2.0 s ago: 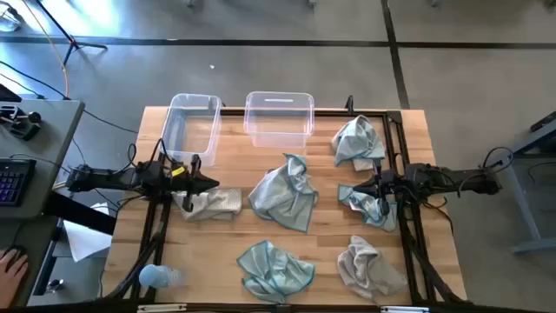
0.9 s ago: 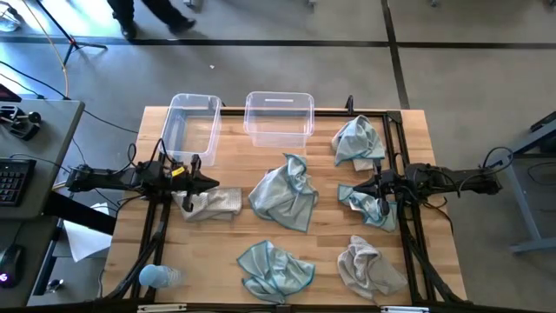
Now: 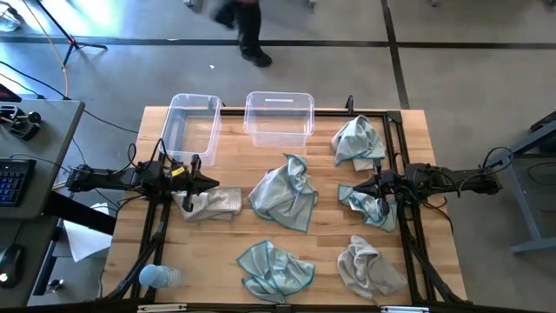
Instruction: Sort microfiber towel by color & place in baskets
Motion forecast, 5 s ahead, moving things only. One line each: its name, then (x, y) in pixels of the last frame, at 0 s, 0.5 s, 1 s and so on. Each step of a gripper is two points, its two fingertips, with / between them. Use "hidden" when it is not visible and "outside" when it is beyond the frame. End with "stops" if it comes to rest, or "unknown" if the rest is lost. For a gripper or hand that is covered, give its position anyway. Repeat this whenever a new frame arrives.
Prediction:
robot's right gripper: (353, 189)/(353, 189) (353, 189)/(353, 189) (353, 189)/(353, 189) (353, 189)/(353, 189) (354, 183)/(354, 183) (352, 159)/(352, 159) (332, 155)/(332, 155) (308, 177)/(309, 169) (298, 190)/(298, 178) (296, 185)/(296, 185) (296, 181)/(296, 181)

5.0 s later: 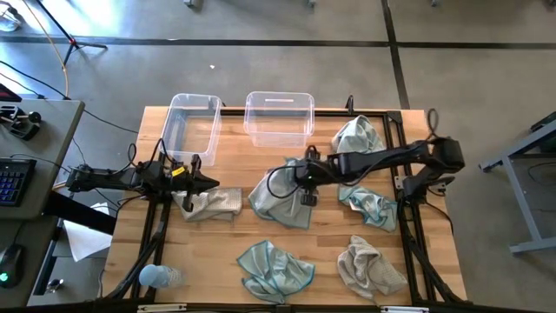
light blue microfiber towel: (283, 194) (281, 182) (292, 139) (267, 103) (268, 101) (273, 120) (277, 125) (281, 128) stops
robot's left gripper: (220, 184)/(220, 184) (220, 184)/(220, 184) (220, 184)/(220, 184) (220, 184)/(220, 184) (220, 184)/(220, 184) (220, 184)/(220, 184) (220, 184)/(220, 184) (220, 183)/(220, 183) (220, 181)/(220, 181) (220, 178)/(220, 178) (219, 171)/(220, 175)
robot's right gripper: (296, 181)/(296, 181) (299, 158)/(299, 158) (290, 115)/(290, 115) (273, 59)/(273, 59) (266, 65)/(266, 65) (277, 97)/(277, 96) (287, 115)/(295, 110) (279, 114)/(287, 110) (275, 123)/(277, 122) (277, 119)/(277, 119) (292, 127)/(292, 127)

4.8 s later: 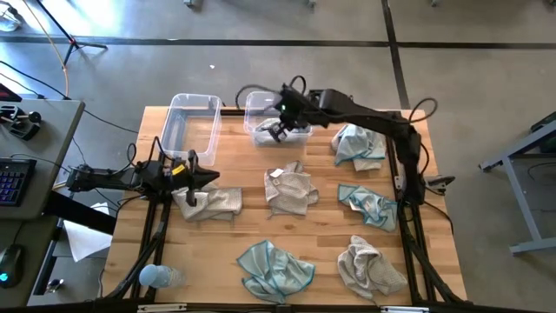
gray microfiber towel: (208, 202) (208, 202) (208, 202) (208, 202) (208, 202) (207, 202) (207, 202) (211, 202) (231, 197) (224, 140) (202, 106)
robot's left gripper: (220, 174)/(220, 175) (219, 170)/(220, 176) (218, 166)/(219, 172) (219, 162)/(221, 167) (219, 182)/(221, 184) (214, 194)/(218, 197) (204, 201)/(213, 206) (208, 205)/(209, 206) (227, 196)/(227, 197) (214, 140)/(214, 140) (185, 95)/(185, 95)
robot's right gripper: (285, 120)/(285, 120) (304, 146)/(304, 146) (314, 186)/(314, 186) (317, 196)/(317, 196) (314, 208)/(314, 208) stops

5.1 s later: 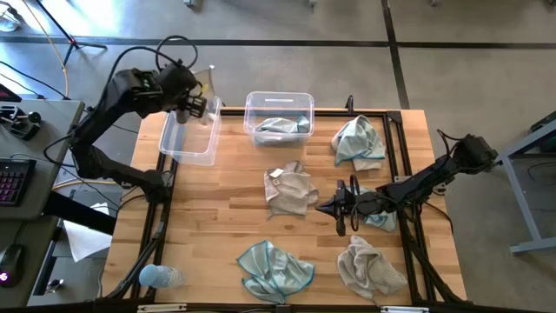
gray microfiber towel: (197, 100) (194, 123) (193, 138) stops
robot's left gripper: (183, 97)/(183, 97) (188, 126)/(188, 126) (191, 135)/(191, 135) (192, 138)/(195, 138) (190, 131)/(197, 132) (190, 127)/(193, 128) (219, 154)/(219, 154) (240, 188)/(240, 188) (257, 205)/(257, 205) (264, 204)/(264, 204) (264, 204)/(264, 204)
robot's right gripper: (316, 209)/(316, 209) (316, 209)/(316, 209) (316, 209)/(316, 209) (316, 209)/(316, 209) (316, 209)/(316, 209) (316, 209)/(316, 209) (316, 199)/(316, 199) (316, 198)/(316, 197) (323, 208)/(323, 208) (353, 236)/(353, 236) (365, 254)/(368, 247)

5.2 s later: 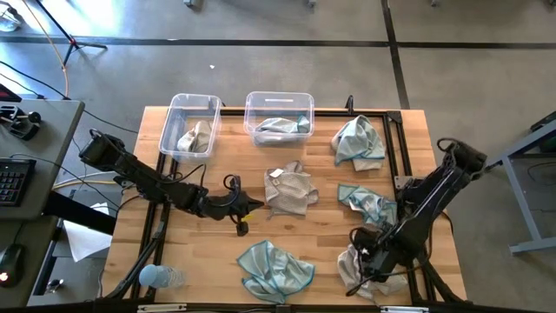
gray microfiber towel: (368, 270) (368, 270) (357, 257) (338, 237) (319, 217) (300, 196) (282, 178) (265, 162) (243, 142) (204, 109) (185, 104)
robot's left gripper: (264, 204)/(264, 204) (264, 204)/(264, 204) (264, 204)/(264, 204) (269, 198)/(269, 198) (276, 181)/(277, 187) (290, 158)/(292, 174) (291, 159)/(293, 174) (288, 163)/(288, 164) (252, 122)/(252, 123) (205, 83)/(205, 83) (189, 80)/(189, 80)
robot's right gripper: (365, 259)/(369, 249) (363, 260)/(365, 254) (363, 248)/(363, 248) (352, 211)/(352, 211) (342, 169)/(342, 169) (309, 161)/(309, 161) (286, 163)/(286, 163) (287, 155)/(288, 149) (307, 171)/(309, 161) (322, 200)/(323, 196) (323, 207)/(324, 207)

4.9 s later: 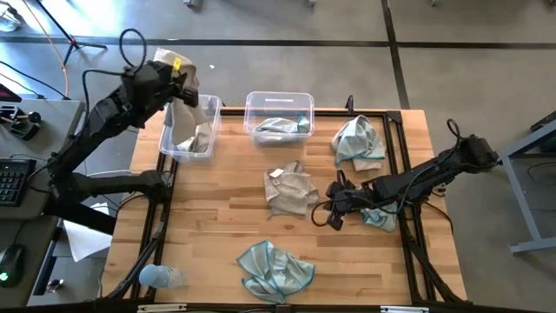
gray microfiber towel: (182, 98) (200, 126) (199, 129) (195, 130) (192, 133) stops
robot's left gripper: (185, 75)/(185, 75) (198, 99)/(198, 99) (192, 108)/(192, 108) (184, 87)/(184, 87) (192, 115)/(192, 115) (198, 126)/(198, 126) (194, 121)/(197, 121) (191, 114)/(197, 115) (191, 119)/(196, 120) (218, 141)/(218, 141) (242, 175)/(242, 175)

